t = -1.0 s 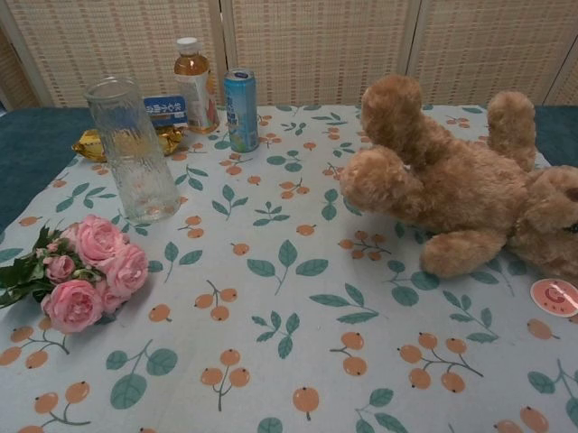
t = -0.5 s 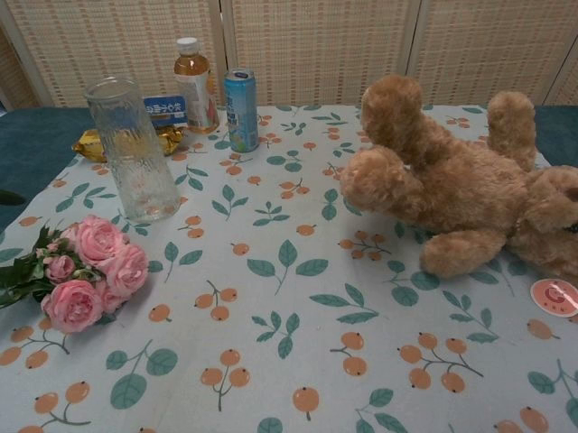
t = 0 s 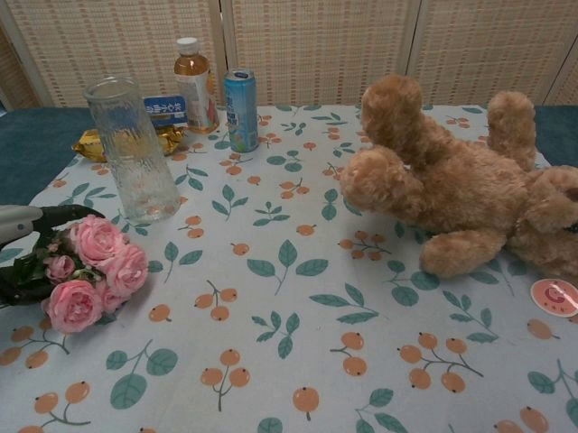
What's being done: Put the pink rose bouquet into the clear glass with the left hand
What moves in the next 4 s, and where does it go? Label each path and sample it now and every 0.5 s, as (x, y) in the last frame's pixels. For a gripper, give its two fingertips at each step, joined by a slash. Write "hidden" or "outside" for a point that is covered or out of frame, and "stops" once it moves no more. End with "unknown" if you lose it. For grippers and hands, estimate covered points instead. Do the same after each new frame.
pink rose bouquet: (72, 273) (68, 277) (63, 201) (14, 27) (68, 18) (85, 14) (95, 41) (77, 56) (69, 59)
left gripper: (105, 217)/(61, 288) (104, 225)/(89, 253) (102, 187)/(91, 214) outside outside outside (103, 11)/(90, 23) (54, 27)/(23, 56) (25, 78)/(43, 115)

